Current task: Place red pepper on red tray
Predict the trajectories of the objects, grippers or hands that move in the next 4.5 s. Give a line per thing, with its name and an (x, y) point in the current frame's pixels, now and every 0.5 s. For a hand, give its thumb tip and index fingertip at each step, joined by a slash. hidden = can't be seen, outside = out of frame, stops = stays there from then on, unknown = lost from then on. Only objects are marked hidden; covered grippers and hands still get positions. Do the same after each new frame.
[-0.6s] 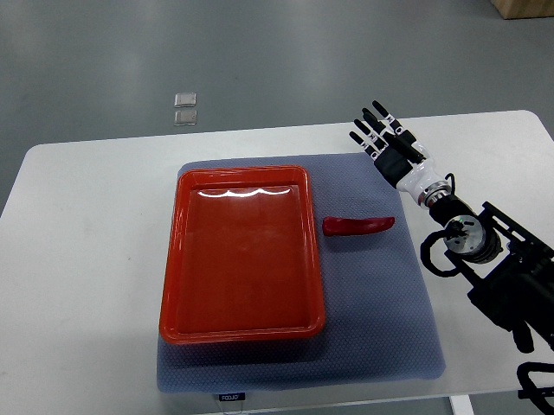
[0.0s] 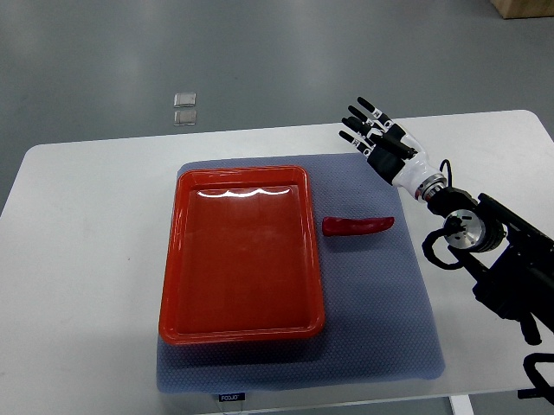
red pepper: (357, 226) (357, 226) (357, 226) (357, 226) (362, 215) (319, 188) (247, 196) (223, 245) (224, 243) (235, 245)
black and white robot hand: (372, 137)/(359, 99) (360, 198)/(340, 153) (351, 247)/(327, 199) (357, 244)/(339, 214) (361, 228)/(348, 205) (319, 201)/(306, 177) (248, 209)/(234, 185) (225, 255)/(210, 234) (232, 232)/(222, 208) (277, 126)/(283, 91)

